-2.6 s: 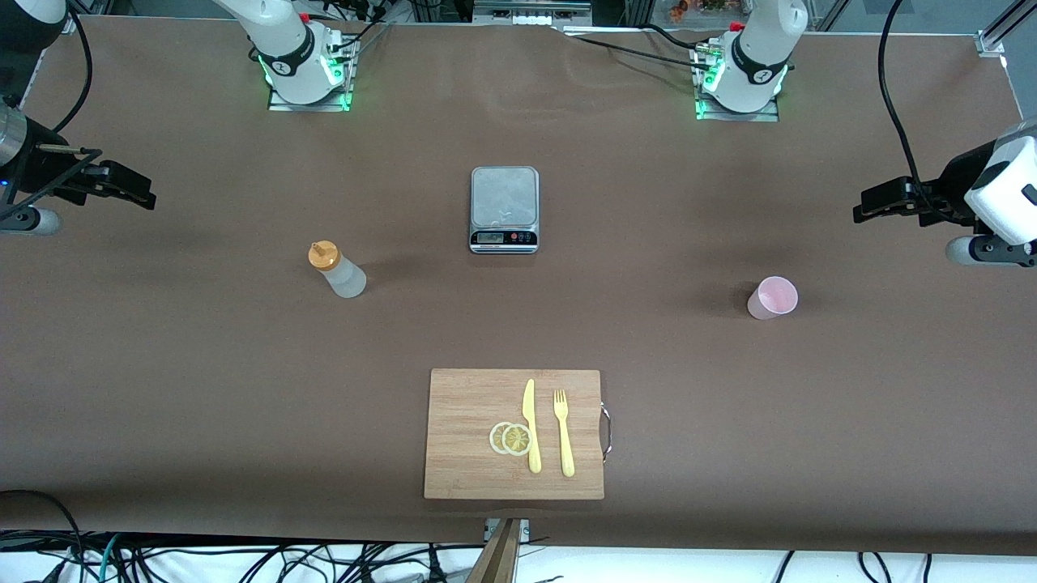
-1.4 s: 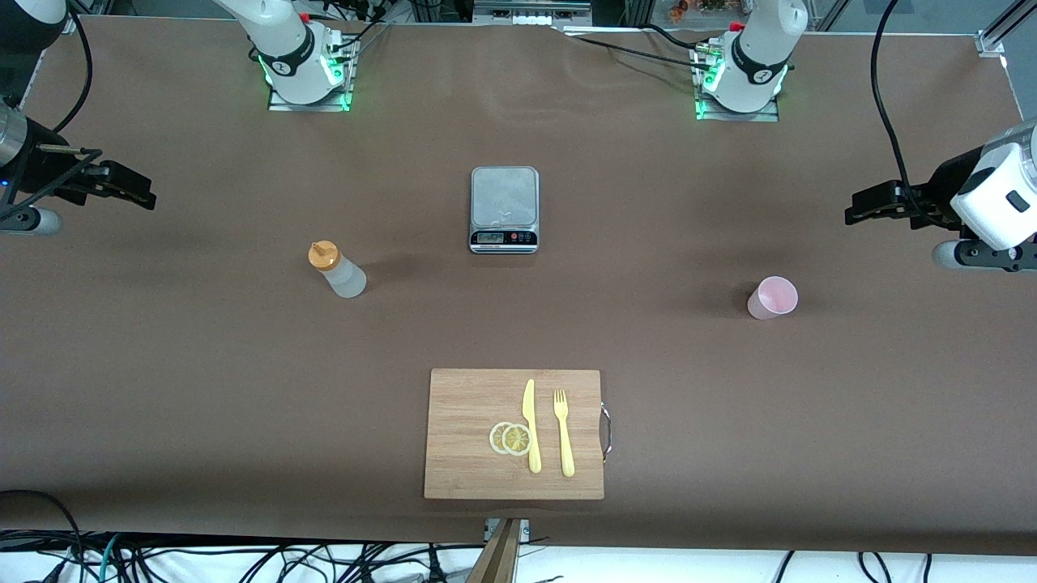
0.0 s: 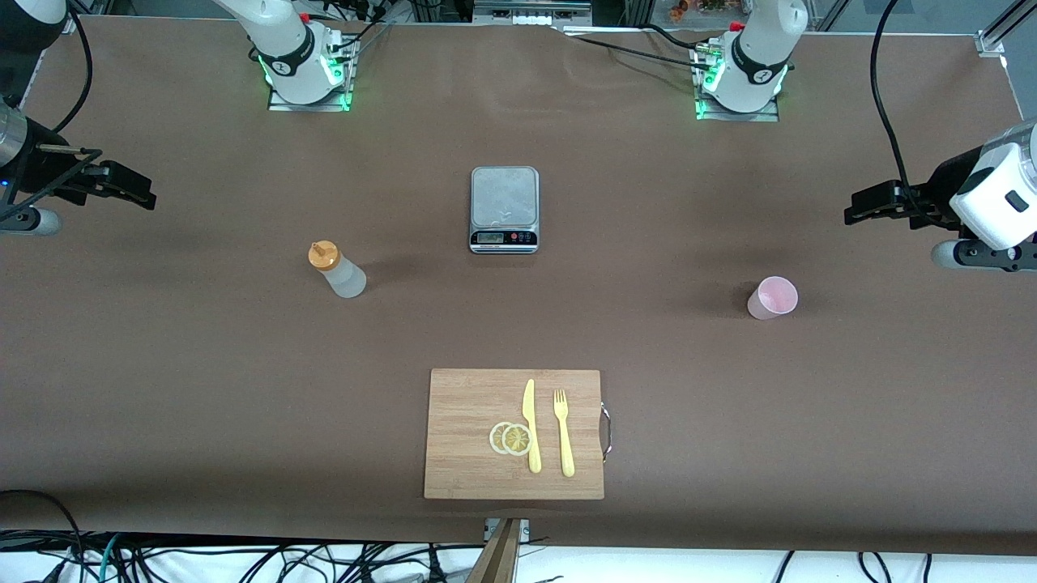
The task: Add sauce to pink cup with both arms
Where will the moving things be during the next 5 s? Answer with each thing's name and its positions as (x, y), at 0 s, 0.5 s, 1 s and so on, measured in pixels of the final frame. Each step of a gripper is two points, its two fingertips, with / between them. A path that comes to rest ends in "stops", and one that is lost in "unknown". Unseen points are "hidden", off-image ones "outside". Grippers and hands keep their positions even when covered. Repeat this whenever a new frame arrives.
pink cup: (773, 298) (773, 298) (773, 298) (773, 298) (773, 298) (773, 298) (773, 299) (767, 303) (701, 299) (576, 237) hidden
robot's left gripper: (848, 217)/(908, 221) (849, 219)/(908, 222) (857, 231)/(914, 231) (825, 281)/(875, 281) (790, 303)/(834, 307) (777, 302)/(818, 306) (784, 303)/(803, 305) (793, 305)/(794, 305) (717, 304)/(718, 304) (583, 239)/(584, 239) (523, 189)/(525, 189)

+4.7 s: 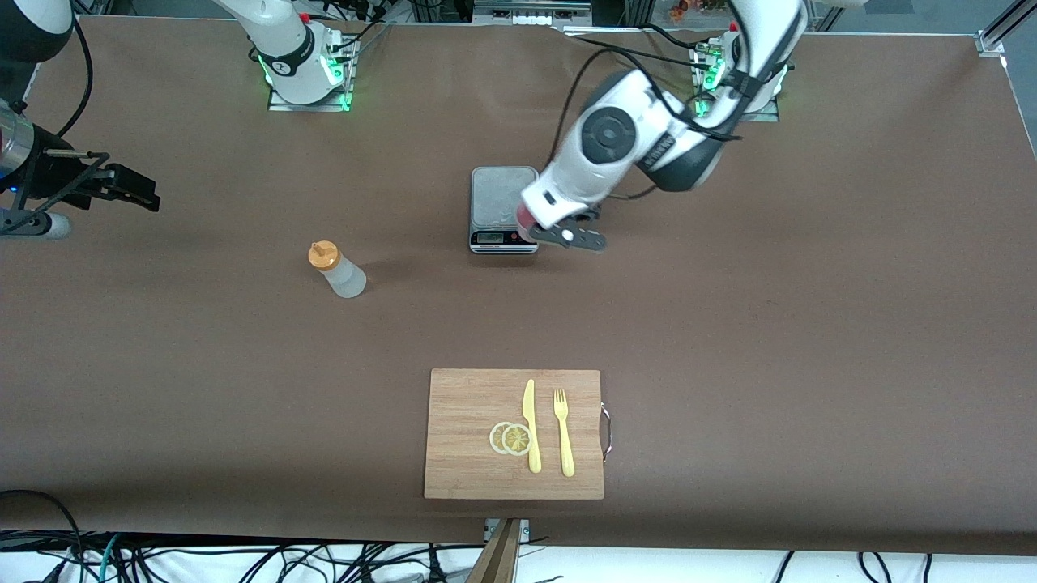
pink cup: (533, 215) hidden hidden hidden (510, 191) stops
sauce bottle with orange cap: (339, 270) (339, 270) (339, 270) (339, 270) (339, 270) (339, 270) (339, 270) (339, 270) (341, 270) (349, 267) (404, 240)
robot's left gripper: (552, 217)/(554, 217) (525, 186)/(526, 187) (523, 188)/(528, 188) (508, 190)/(544, 193) (551, 216)/(604, 216) (725, 253)/(785, 255) (842, 241)/(904, 241) (857, 234)/(920, 233) stops
robot's right gripper: (91, 204)/(154, 205) (119, 219)/(178, 212) (180, 254)/(207, 215) (248, 282)/(247, 236) (309, 293)/(299, 251) (333, 295)/(322, 254) (347, 290)/(335, 250) (351, 278)/(344, 256) (340, 279)/(333, 262) (359, 272)/(353, 255) (398, 252)/(393, 234)

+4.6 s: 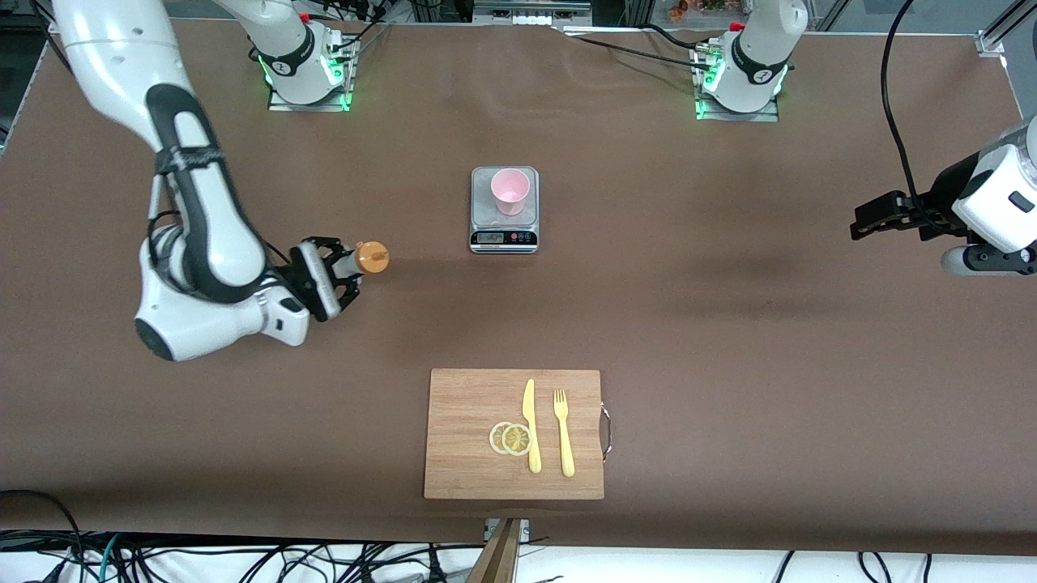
sauce bottle with orange cap: (360, 262) (415, 235) (427, 218) (432, 206) (434, 199) (438, 195) (439, 194) (438, 201) (420, 221) (394, 246) (370, 269)
robot's right gripper: (366, 269)/(359, 251) (405, 247)/(400, 230) (431, 227)/(428, 209) (438, 215)/(435, 197) (428, 212)/(425, 194) (437, 205)/(435, 187) (437, 206)/(435, 188) (439, 212)/(437, 194) (446, 228)/(443, 210) (402, 262)/(397, 246) (380, 278)/(375, 261)

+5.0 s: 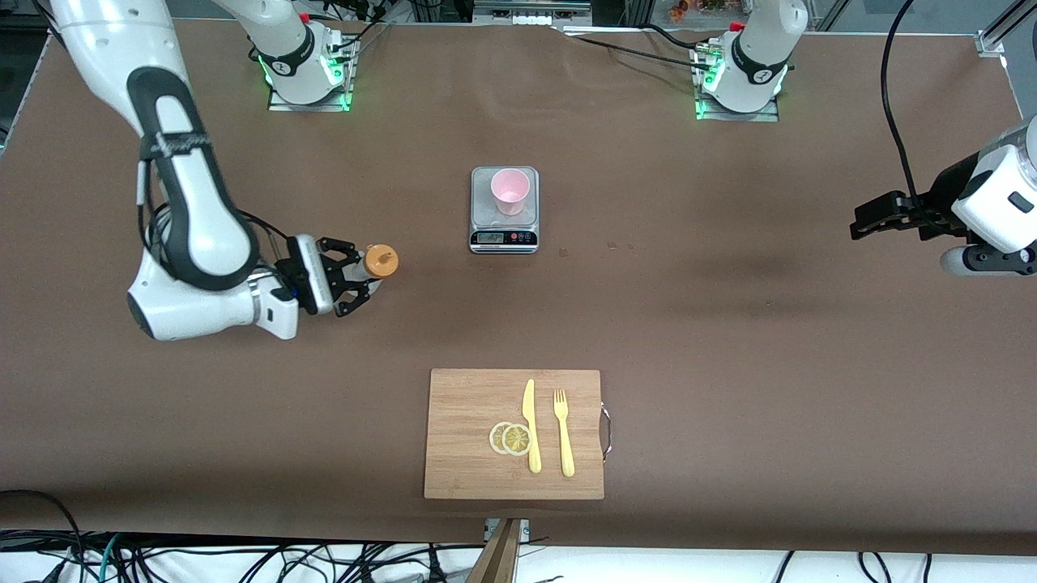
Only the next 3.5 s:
sauce bottle with orange cap: (371, 269) (362, 277) (353, 285) (345, 288) stops
robot's left gripper: (854, 233)/(917, 233) (854, 233)/(917, 233) (854, 233)/(917, 233) (854, 233)/(917, 233) (854, 232)/(916, 233) (844, 230)/(907, 231) (817, 231)/(879, 236) (787, 232)/(848, 239)
robot's right gripper: (382, 276)/(377, 260) (353, 288)/(350, 272) (362, 290)/(359, 275) (356, 294)/(353, 276) (337, 308)/(325, 266) (250, 306)/(245, 258) (182, 292)/(215, 252) (120, 239)/(180, 232)

